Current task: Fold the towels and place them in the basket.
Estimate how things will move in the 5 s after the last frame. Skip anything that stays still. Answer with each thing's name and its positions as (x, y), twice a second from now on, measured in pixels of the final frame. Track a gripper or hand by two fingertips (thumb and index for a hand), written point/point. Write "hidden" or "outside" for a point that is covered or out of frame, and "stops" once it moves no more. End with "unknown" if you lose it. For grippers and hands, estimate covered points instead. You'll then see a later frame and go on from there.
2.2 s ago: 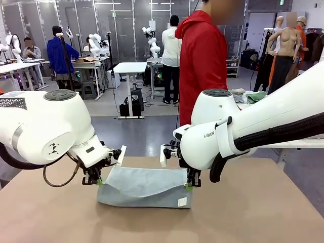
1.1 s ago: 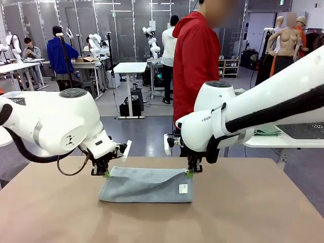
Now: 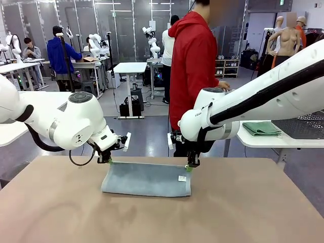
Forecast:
green towel: hidden hidden hidden hidden (246, 104) hidden hidden hidden (265, 80) (258, 88) (245, 102)
hand on the left: outside outside (192, 116)/(191, 121) outside outside outside outside outside (281, 56)/(285, 60) outside outside
hand on the right: (226, 90)/(230, 90) (241, 91)/(246, 90) (245, 91)/(249, 90) (250, 81)/(254, 79) outside outside outside outside (254, 54)/(259, 53) outside outside
robot's left gripper: (109, 162)/(109, 161) (109, 163)/(110, 160) (106, 163)/(109, 151) (112, 164)/(115, 149) (96, 148)/(101, 136) (94, 147)/(98, 135) (91, 132)/(95, 122) (85, 128)/(91, 119) stops
robot's right gripper: (189, 169)/(189, 170) (188, 168)/(188, 171) (186, 158)/(188, 168) (181, 153)/(182, 164) (197, 133)/(185, 144) (219, 152)/(196, 151) (220, 165)/(196, 161) (221, 164)/(197, 161) (220, 169)/(196, 165) (213, 171)/(191, 165) (206, 178)/(185, 173)

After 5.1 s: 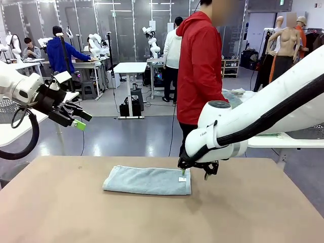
light blue towel: (148, 181) (148, 181) (148, 181) (148, 181) (148, 181) (148, 181) (150, 181) (169, 182) (172, 182) (169, 181) (162, 180)
green towel: (243, 105) (243, 105) hidden hidden hidden hidden hidden (234, 99) (236, 100) (237, 102) hidden
hand on the right: outside outside outside outside outside outside outside (228, 90)/(234, 91) (233, 91)/(239, 92) (238, 93)/(244, 93) outside
robot's right gripper: (204, 179)/(183, 174) (199, 182)/(179, 177) (195, 185)/(179, 182) (193, 184)/(180, 182) (192, 184)/(180, 182) (185, 183)/(184, 182) (186, 182)/(185, 182) (205, 180)/(203, 180) (210, 173)/(209, 173) (189, 164)/(188, 164) (163, 163)/(162, 163)

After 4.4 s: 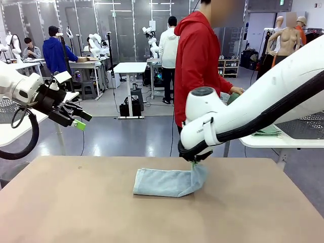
light blue towel: (170, 181) (163, 180) (160, 180) (157, 181) stops
green towel: (237, 102) hidden hidden hidden hidden hidden hidden hidden (264, 125) stops
robot's right gripper: (195, 165)/(193, 165) (167, 163)/(165, 163) (155, 166)/(154, 166) (149, 170)/(148, 170) (148, 172)/(143, 172) (148, 170)/(134, 169) (154, 166)/(136, 165) (177, 163)/(157, 159) (184, 166)/(164, 161) stops

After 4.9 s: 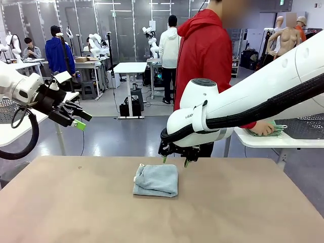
light blue towel: (156, 181) (156, 181) (156, 181) (156, 181) (156, 181) (156, 181) (156, 181) (156, 181) (156, 181) (159, 181) (202, 179)
light blue towel: hidden hidden (229, 96) (229, 96) (229, 96) (229, 96) (229, 96) (229, 96) (228, 98) (223, 98) (218, 99)
hand on the left: (273, 127)/(271, 133) outside outside outside outside outside outside outside (224, 95)/(223, 100) (218, 95)/(217, 100) (209, 98)/(207, 103)
hand on the right: outside outside outside outside (224, 96)/(227, 97) (226, 96)/(229, 97) (225, 96)/(229, 96) (224, 96)/(228, 97) (222, 95)/(226, 96) (222, 92)/(226, 94) (225, 86)/(232, 93)
robot's right gripper: (184, 166)/(165, 161) (184, 166)/(165, 161) (190, 169)/(170, 164) (188, 176)/(170, 170) (185, 178)/(167, 172) (180, 181)/(166, 176) (174, 181)/(171, 179) (173, 182)/(171, 181) (173, 181)/(172, 181) (176, 179)/(175, 179) (213, 170)/(212, 169)

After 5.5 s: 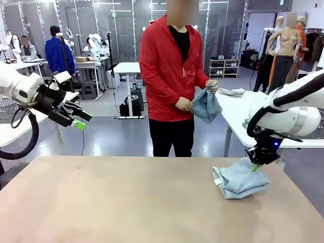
light blue towel: (241, 179) (250, 179) (252, 181) stops
light blue towel: (207, 104) (184, 118) (174, 126) (176, 132) (178, 135) (166, 142) (155, 147) (144, 151) (141, 148) (156, 156) (150, 203)
hand on the left: (192, 104)/(190, 109) (170, 111)/(168, 115) (161, 114)/(159, 119) (162, 118)/(160, 122) (165, 120)/(163, 125) (152, 123)/(150, 127) (138, 126)/(136, 131) (125, 129)/(123, 135) (119, 122)/(117, 128) (119, 103)/(113, 110) (119, 162)/(116, 170)
hand on the right: (208, 84)/(211, 89) (187, 96)/(189, 100) (178, 107)/(180, 111) (184, 113)/(185, 117) (193, 116)/(192, 121) (183, 125)/(184, 129) (171, 128)/(173, 132) (160, 130)/(162, 135) (164, 127)/(166, 131) (186, 100)/(185, 107) (186, 165)/(187, 174)
robot's right gripper: (254, 170)/(253, 170) (263, 168)/(262, 168) (270, 172)/(262, 171) (273, 165)/(259, 163) (265, 126)/(243, 124) (271, 109)/(243, 107) (275, 109)/(247, 107) stops

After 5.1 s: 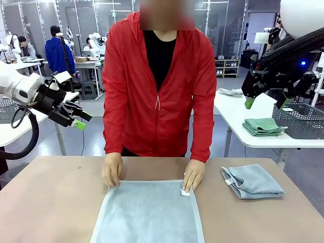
light blue towel: (148, 215) (147, 209) (145, 204) (144, 198) stops
hand on the left: (119, 178)/(117, 186) (116, 164)/(113, 171) (113, 150)/(110, 156) (109, 136)/(106, 141) (130, 150)/(127, 155) outside outside outside (223, 135)/(218, 142) outside outside
hand on the right: (184, 183)/(187, 192) (184, 166)/(186, 173) (183, 149)/(185, 155) (182, 132)/(185, 136) (183, 127)/(186, 133) outside outside outside outside outside outside
robot's left gripper: (85, 128)/(91, 119) (85, 128)/(91, 119) (85, 128)/(91, 119) (85, 116)/(93, 105) (89, 121)/(97, 105) (88, 153)/(97, 133) (83, 171)/(91, 150) (85, 174)/(95, 153) (84, 175)/(95, 154) (84, 177)/(95, 156) (84, 205)/(94, 182)
robot's right gripper: (275, 108)/(247, 106) (275, 108)/(247, 106) (275, 108)/(247, 106) (249, 100)/(225, 103) (189, 113)/(174, 125) (176, 139)/(172, 158) (180, 148)/(182, 166) (187, 157)/(190, 176) (186, 158)/(189, 177) (185, 160)/(189, 179) (187, 183)/(190, 204)

